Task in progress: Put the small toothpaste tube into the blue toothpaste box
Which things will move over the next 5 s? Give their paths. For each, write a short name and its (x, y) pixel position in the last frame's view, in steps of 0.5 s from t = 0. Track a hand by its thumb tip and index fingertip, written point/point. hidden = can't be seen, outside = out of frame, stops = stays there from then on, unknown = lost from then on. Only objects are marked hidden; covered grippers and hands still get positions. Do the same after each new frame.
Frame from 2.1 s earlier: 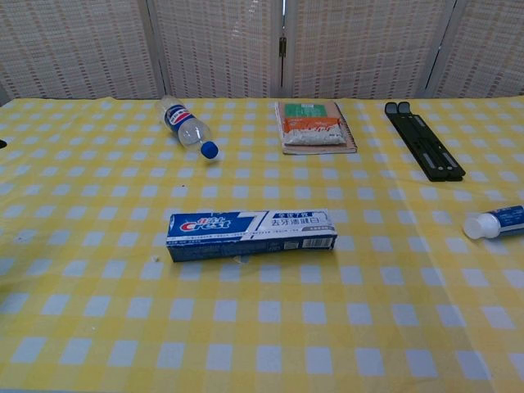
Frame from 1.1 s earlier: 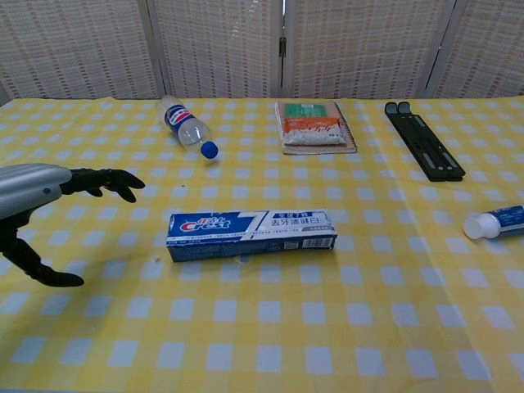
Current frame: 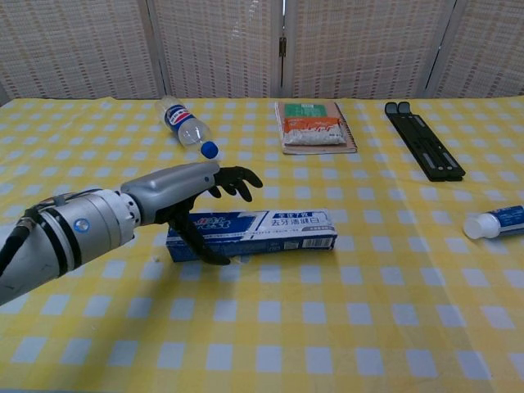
blue toothpaste box: (251, 234) (251, 234) (255, 224) (253, 205) (234, 177) (220, 168) (207, 161) (196, 155) (191, 151) (184, 149) (197, 124)
small toothpaste tube: (511, 220) (511, 220) (511, 220) (511, 220) (511, 220) (511, 220) (509, 218) (505, 206) (501, 171) (481, 119) (418, 29)
left robot hand: (230, 262)/(262, 186) (239, 258)/(261, 202) (245, 249)/(257, 200) (243, 231)/(247, 182) (223, 207)/(227, 155) (210, 197)/(215, 146) (198, 190)/(202, 140) (188, 183)/(192, 133) (183, 178)/(186, 128) (176, 177)/(177, 127) (190, 159)/(184, 107)
right robot hand: outside outside outside outside outside (522, 241)/(489, 204) (510, 237)/(477, 211) (493, 220)/(476, 197) (500, 174)/(489, 145) (497, 103)/(495, 66) outside

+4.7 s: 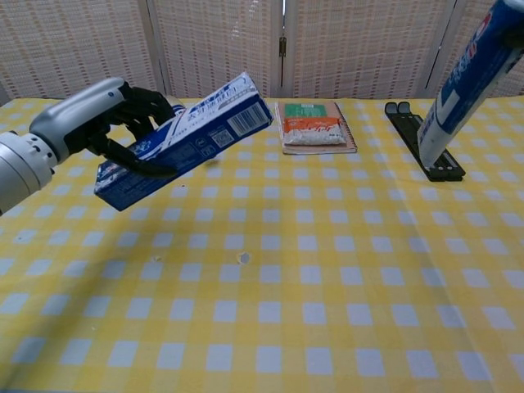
blue toothpaste box: (184, 142) (203, 115) (229, 94) (232, 87) (231, 64) (231, 40) (225, 25) (215, 18) (200, 9) (115, 4) (86, 11)
small toothpaste tube: (468, 79) (393, 4) (327, 2) hidden hidden hidden hidden hidden hidden hidden hidden
left robot hand: (178, 172)/(176, 122) (196, 153)/(187, 99) (222, 140)/(208, 84) (225, 133)/(212, 79) (222, 111)/(209, 61) (227, 83)/(211, 31) (225, 62)/(206, 13) (217, 53)/(197, 3) (208, 37)/(189, 0) (133, 11)/(116, 0) (106, 0)/(92, 0)

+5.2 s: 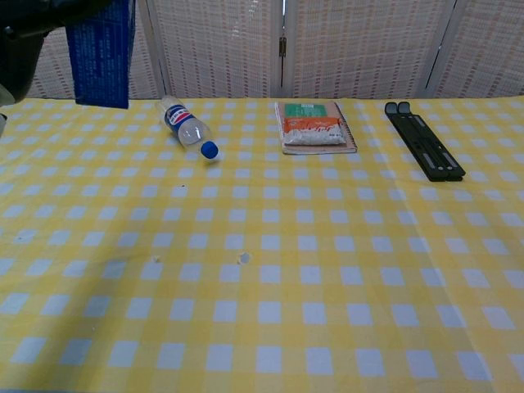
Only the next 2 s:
blue toothpaste box: (102, 16) (160, 151) (158, 244) (151, 246) (151, 246)
left robot hand: (119, 0)/(106, 0) (154, 176)/(151, 134) (148, 264)/(160, 210) (111, 243)/(137, 147) (0, 188)/(20, 94)
right robot hand: outside outside outside (522, 69)/(455, 14) (522, 147)/(488, 70)

